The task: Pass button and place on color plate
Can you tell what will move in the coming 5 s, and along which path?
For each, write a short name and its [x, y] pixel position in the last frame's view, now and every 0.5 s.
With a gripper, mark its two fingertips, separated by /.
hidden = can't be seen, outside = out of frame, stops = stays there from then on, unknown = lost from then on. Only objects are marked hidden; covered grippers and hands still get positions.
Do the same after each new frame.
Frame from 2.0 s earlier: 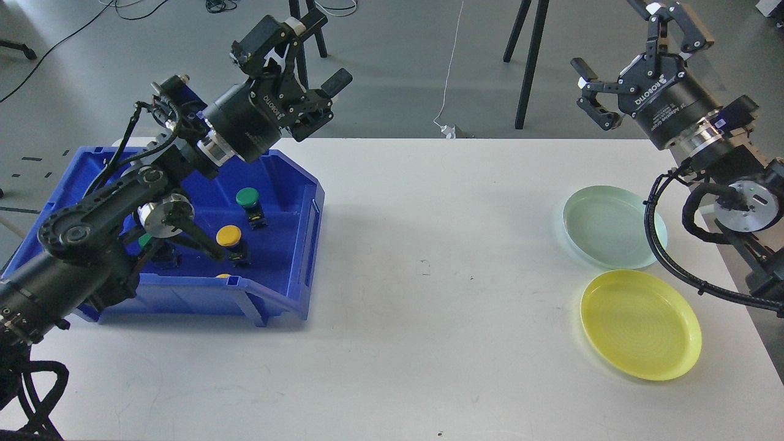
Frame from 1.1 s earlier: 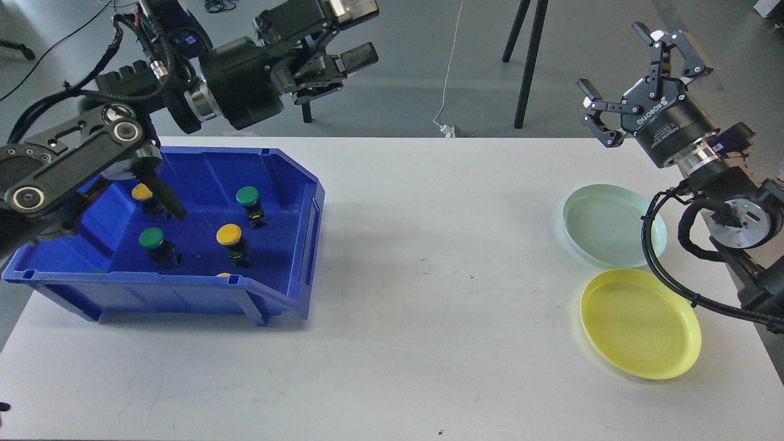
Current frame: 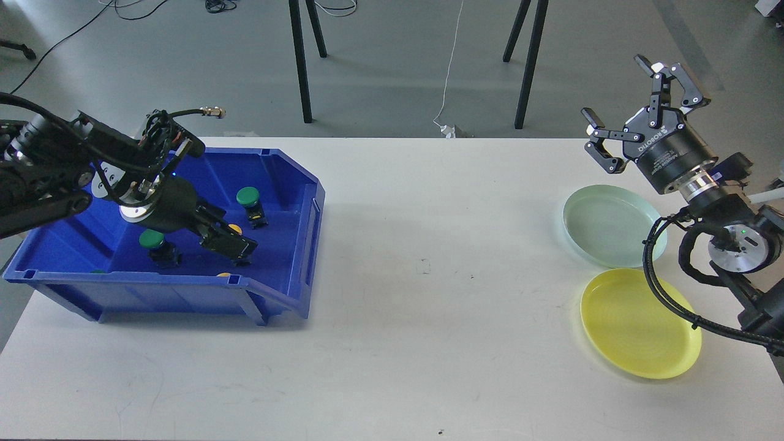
yellow push button: [233, 245] [233, 245] [233, 247] [214, 253] [207, 256] [206, 257] [206, 257] [209, 254] [210, 238] [235, 151] [441, 171]
robot's left gripper: [248, 249]/[217, 221] [249, 246]/[224, 225] [237, 239]/[235, 238] [244, 229]/[235, 222] [245, 243]/[220, 223] [231, 251]/[205, 233] [224, 258]/[194, 237] [210, 261]/[187, 246] [205, 258]/[201, 255] [231, 142]/[227, 140] [427, 171]/[424, 174]
robot's right gripper: [638, 57]/[588, 105] [639, 63]/[589, 110] [644, 67]/[593, 113] [650, 62]/[598, 108] [650, 65]/[597, 111] [647, 71]/[595, 116] [643, 76]/[592, 121] [640, 78]/[589, 123] [640, 81]/[589, 126] [658, 80]/[607, 124] [626, 61]/[585, 113]

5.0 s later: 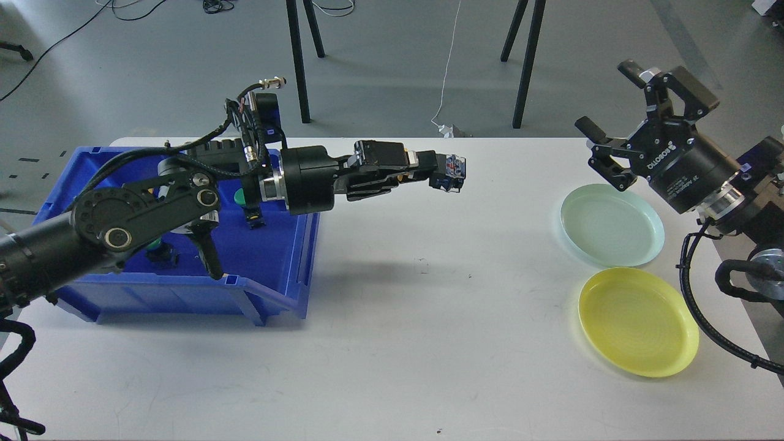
yellow push button: [441, 170] [443, 176] [443, 175] [440, 173] [456, 157] [595, 158] [702, 227] [706, 273] [700, 285] [690, 289] [686, 287]
robot's left gripper: [426, 168]/[423, 171] [432, 182]/[430, 185] [432, 180]/[430, 183] [432, 180]/[429, 183] [433, 164]/[417, 186] [301, 137]/[283, 154] [158, 225]/[122, 206] [150, 248]/[115, 232] [169, 248]/[136, 234] [155, 246]/[147, 243] [157, 237]/[151, 235]
robot's right gripper: [630, 59]/[588, 111] [511, 135]/[481, 184] [459, 145]/[439, 189] [432, 168]/[432, 168] [447, 152]/[447, 152] [620, 137]/[620, 137] [708, 216]/[708, 216] [717, 264]/[717, 264] [710, 275]/[710, 275] [698, 276]/[706, 286] [692, 268]/[710, 295]

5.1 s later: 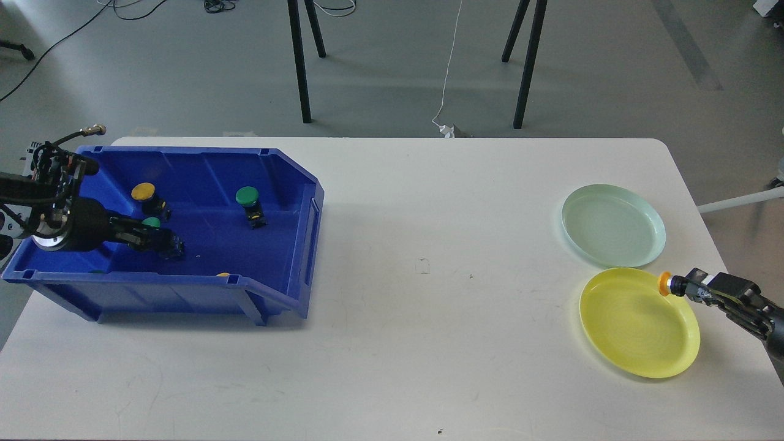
yellow push button: [686, 287] [679, 286] [670, 292] [638, 314] [614, 331] stops
green push button: [163, 238] [252, 110] [316, 54] [361, 90] [413, 129] [455, 154] [452, 153] [448, 153] [469, 143] [553, 141] [619, 201]
robot's left gripper: [160, 232]/[155, 230] [232, 94]/[228, 96] [288, 53]/[286, 57] [324, 87]/[322, 91] [395, 131]/[393, 136] [436, 156]/[434, 161] [433, 155]/[431, 160] [429, 157]/[427, 163] [418, 141]/[410, 172] [413, 144]/[407, 177] [414, 145]/[407, 178]
robot's right gripper: [693, 266]/[711, 294] [687, 267]/[705, 297] [683, 287]/[683, 287] [678, 277]/[695, 301] [684, 202]/[689, 236] [534, 102]/[504, 158] [461, 123]/[441, 173] [448, 148]/[448, 148] [452, 143]/[452, 143] [604, 140]/[604, 140] [640, 208]/[643, 213]

